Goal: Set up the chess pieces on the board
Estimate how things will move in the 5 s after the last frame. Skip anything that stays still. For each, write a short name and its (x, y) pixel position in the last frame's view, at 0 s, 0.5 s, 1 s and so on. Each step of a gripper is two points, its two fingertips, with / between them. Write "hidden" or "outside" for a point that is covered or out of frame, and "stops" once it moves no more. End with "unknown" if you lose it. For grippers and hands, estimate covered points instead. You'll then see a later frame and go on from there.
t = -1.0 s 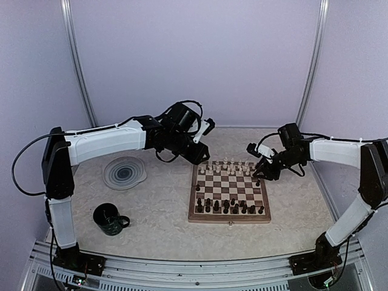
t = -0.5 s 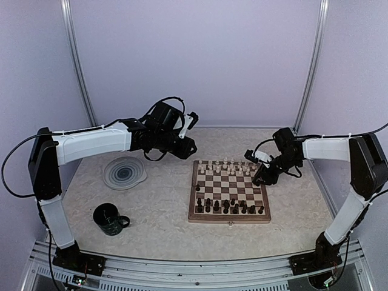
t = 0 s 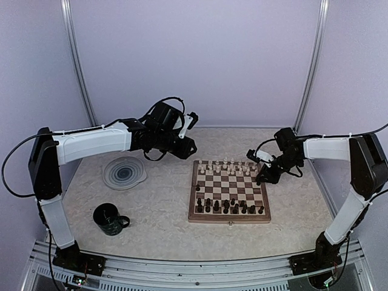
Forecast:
black chess pawn: (258, 183) (258, 183) (258, 183) (251, 192) (252, 202) stops
robot's left gripper: (188, 147)/(196, 150) (189, 148)/(196, 152) (188, 150)/(196, 154) (188, 149)/(195, 153) (188, 149)/(195, 153) (187, 150)/(195, 153) (189, 154)/(197, 159) (192, 184)/(199, 188) (193, 183)/(200, 188) (196, 184)/(201, 187) (213, 176)/(215, 177)
robot's right gripper: (257, 180)/(258, 178) (257, 181)/(259, 178) (258, 181)/(259, 179) (251, 190)/(251, 188) (250, 201)/(251, 199) (250, 202)/(250, 199) (250, 197)/(250, 191) (259, 181)/(261, 175) (260, 180)/(263, 173) stops

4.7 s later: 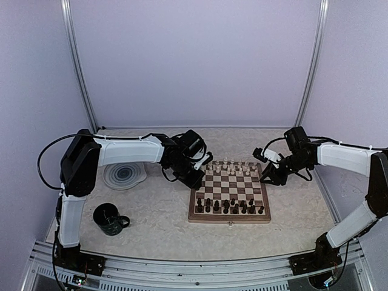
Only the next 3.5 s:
black chess pawn: (198, 187) hidden hidden hidden hidden (259, 203) stops
robot's left gripper: (198, 185)/(200, 186) (237, 169)/(239, 171) (252, 190)/(254, 191) (261, 196)/(263, 199) (260, 199)/(263, 201) (260, 200)/(263, 203) (260, 197)/(264, 202) (192, 126)/(213, 134)
robot's right gripper: (261, 181)/(264, 174) (266, 176)/(270, 169) (274, 169)/(279, 163) (274, 169)/(279, 163) (274, 170)/(279, 164) (274, 170)/(279, 164) (274, 169)/(279, 163) (280, 143)/(295, 134)

